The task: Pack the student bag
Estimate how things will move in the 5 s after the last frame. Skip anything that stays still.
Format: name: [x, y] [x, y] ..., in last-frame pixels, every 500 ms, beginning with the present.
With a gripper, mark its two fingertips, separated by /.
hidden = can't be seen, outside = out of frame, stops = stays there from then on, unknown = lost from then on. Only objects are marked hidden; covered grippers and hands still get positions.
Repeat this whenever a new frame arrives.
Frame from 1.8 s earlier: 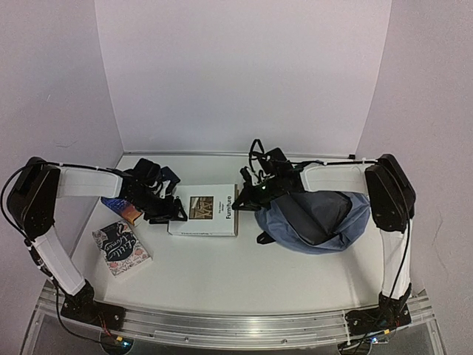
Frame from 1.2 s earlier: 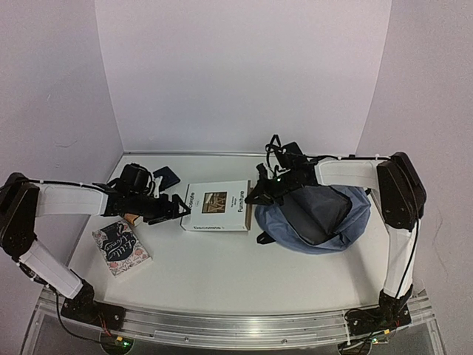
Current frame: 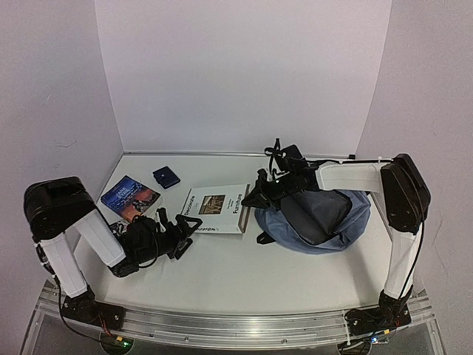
white Decorate Furniture book: [215, 209] [214, 212] [213, 208] [204, 183] [202, 161] [209, 154] [208, 146] [203, 138] [206, 143] [203, 132] [210, 137]
robot's left gripper: [191, 240]/[201, 221] [199, 235]/[204, 214] [195, 227]/[199, 215] [190, 202]/[193, 193] [173, 155]/[171, 147] [192, 169]/[191, 159] [182, 153]/[179, 144] [182, 153]/[179, 144] [188, 160]/[185, 150] [183, 148]/[180, 139] [191, 151]/[187, 142]
robot's right gripper: [244, 204]/[244, 204] [243, 208]/[243, 208] [243, 213]/[243, 213] [236, 197]/[243, 207] [247, 148]/[256, 166] [245, 140]/[250, 159] [243, 150]/[251, 167] [237, 135]/[245, 151] [235, 142]/[246, 157] [235, 140]/[246, 154] [232, 136]/[239, 149]

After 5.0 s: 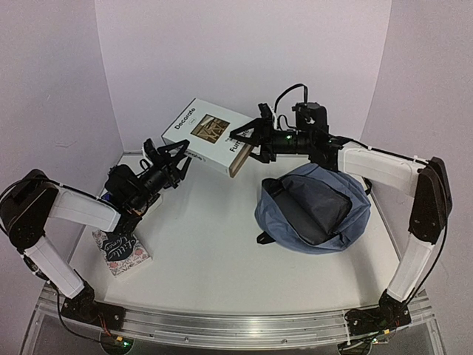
white Decorate Furniture book: [210, 137] [222, 131] [245, 141] [248, 178] [244, 182] [239, 184] [231, 183] [229, 187] [227, 190] [231, 206] [247, 199]
blue backpack: [313, 209] [313, 209] [313, 209] [313, 209] [313, 209] [313, 209] [313, 209] [308, 207] [303, 206] [292, 205] [282, 205]
robot's left gripper: [191, 151]/[187, 142] [199, 157]/[194, 141] [200, 170]/[209, 161] [206, 187]/[207, 179] [218, 188]/[215, 182] [215, 186]/[215, 180] [206, 188]/[207, 181] [203, 191]/[205, 184] [203, 192]/[204, 185] [209, 210]/[212, 203] [230, 202]/[232, 195]
robot's right gripper: [232, 135]/[239, 148] [245, 139]/[247, 143] [275, 146]/[276, 150] [278, 178]/[278, 181] [274, 185]/[273, 188] [277, 170]/[285, 174] [304, 202]/[315, 195] [306, 215]/[316, 206] [307, 206]/[307, 206] [293, 184]/[293, 184] [279, 184]/[279, 184]

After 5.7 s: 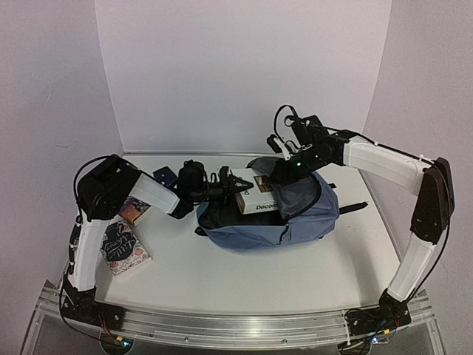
white Decorate Furniture book: [270, 189] [272, 193] [274, 197] [277, 197] [280, 194] [275, 203] [281, 201] [297, 198] [302, 199] stops
blue backpack: [269, 206] [266, 206] [262, 206] [260, 206] [259, 206] [259, 206] [263, 205] [280, 204] [286, 204] stops
robot's left gripper: [250, 194]/[252, 186] [259, 198]/[262, 190] [260, 206]/[266, 194] [245, 208]/[259, 192] [256, 200]/[265, 189] [238, 216]/[254, 201] [250, 209]/[260, 200] [211, 187]/[232, 172] [128, 188]/[148, 171] [110, 186]/[128, 171] [108, 189]/[127, 178]
robot's right gripper: [270, 181]/[270, 181] [268, 181]/[268, 181] [265, 181]/[265, 181] [265, 181]/[265, 181] [264, 181]/[264, 181] [265, 180]/[265, 180] [268, 179]/[268, 179] [285, 188]/[285, 188] [279, 190]/[297, 185] [283, 182]/[301, 177] [284, 179]/[302, 176]

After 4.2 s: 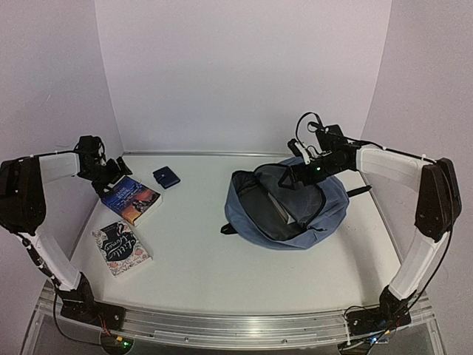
white Decorate Furniture book: [302, 199] [302, 199] [302, 199] [302, 199] [299, 200] [297, 200] [325, 191] [329, 190] stops
blue and orange Jane Eyre book: [132, 200] [132, 200] [134, 201] [160, 204] [180, 207] [181, 207] [181, 207] [187, 208] [202, 212] [211, 215] [215, 216]
blue backpack: [286, 204] [286, 204] [286, 204] [286, 204] [283, 202] [280, 200] [308, 193] [313, 192] stops
robot's left gripper: [114, 190]/[132, 173] [107, 183]/[126, 170] [109, 191]/[128, 181] [137, 202]/[154, 193] [152, 214]/[170, 206] [151, 215]/[170, 206] [151, 209]/[171, 201] [158, 200]/[175, 195] [180, 209]/[195, 205] [183, 210]/[198, 207] [186, 210]/[201, 206]
robot's right gripper: [280, 184]/[298, 179] [285, 178]/[304, 172] [281, 181]/[297, 180] [253, 203]/[268, 202] [213, 210]/[228, 208] [212, 208]/[227, 207] [255, 201]/[272, 200] [248, 181]/[265, 180] [235, 224]/[249, 224] [233, 214]/[241, 215] [236, 214]/[247, 216]

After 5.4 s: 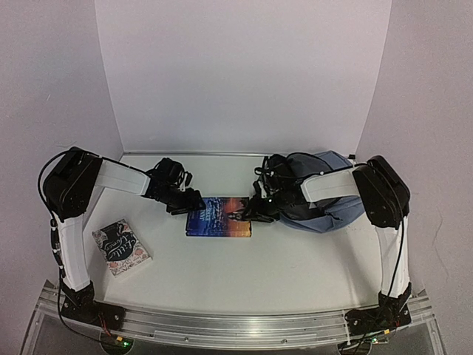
blue and orange Jane Eyre book: [219, 217] [216, 213] [215, 211] [216, 205] [218, 206] [220, 209] [221, 203] [221, 194] [220, 187] [218, 179] [217, 167]
robot's left gripper: [190, 212]/[205, 208] [188, 210]/[203, 207] [187, 209]/[204, 205] [182, 227]/[200, 215] [180, 232]/[192, 213] [196, 224]/[199, 207] [198, 224]/[200, 216] [195, 203]/[197, 198] [189, 176]/[191, 171] [189, 185]/[190, 180] [190, 172]/[190, 167]
robot's right gripper: [243, 217]/[250, 219] [242, 209]/[246, 213] [240, 209]/[242, 211] [243, 199]/[245, 201] [244, 200]/[245, 203] [247, 205]/[248, 207] [249, 210]/[251, 212] [241, 185]/[254, 200] [246, 164]/[257, 178] [250, 169]/[265, 180] [246, 171]/[257, 185]

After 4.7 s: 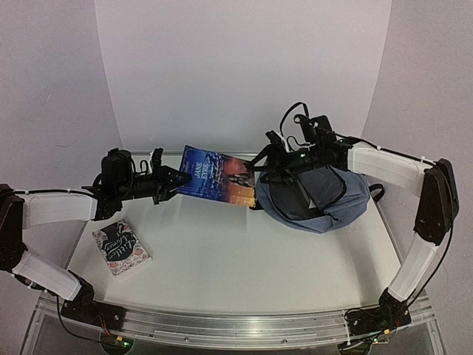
white Decorate Furniture book: [329, 190] [329, 190] [329, 190] [329, 190] [329, 190] [329, 190] [329, 190] [329, 190] [326, 191] [321, 193] [308, 196]
blue and orange Jane Eyre book: [217, 176] [217, 159] [222, 154] [227, 166] [226, 171] [218, 177] [209, 180] [207, 179] [206, 181] [205, 186] [205, 189]
blue backpack: [313, 192] [313, 192] [313, 192] [313, 192] [313, 192] [313, 192] [313, 192] [313, 192] [310, 193] [305, 195] [292, 200]
robot's left gripper: [189, 181]/[191, 176] [190, 167]/[190, 162] [194, 163]/[193, 158] [197, 181]/[199, 167] [202, 178]/[202, 173] [198, 182]/[198, 177] [190, 184]/[191, 179] [189, 183]/[190, 178] [187, 182]/[188, 177] [187, 187]/[188, 182] [190, 193]/[191, 188]
robot's right gripper: [248, 168]/[260, 181] [248, 164]/[255, 179] [242, 158]/[243, 167] [247, 171]/[247, 176] [245, 179]/[245, 183] [252, 176]/[260, 181] [284, 186]/[296, 178] [291, 187]/[302, 177] [298, 182]/[302, 177] [296, 181]/[296, 181] [274, 179]/[274, 179]

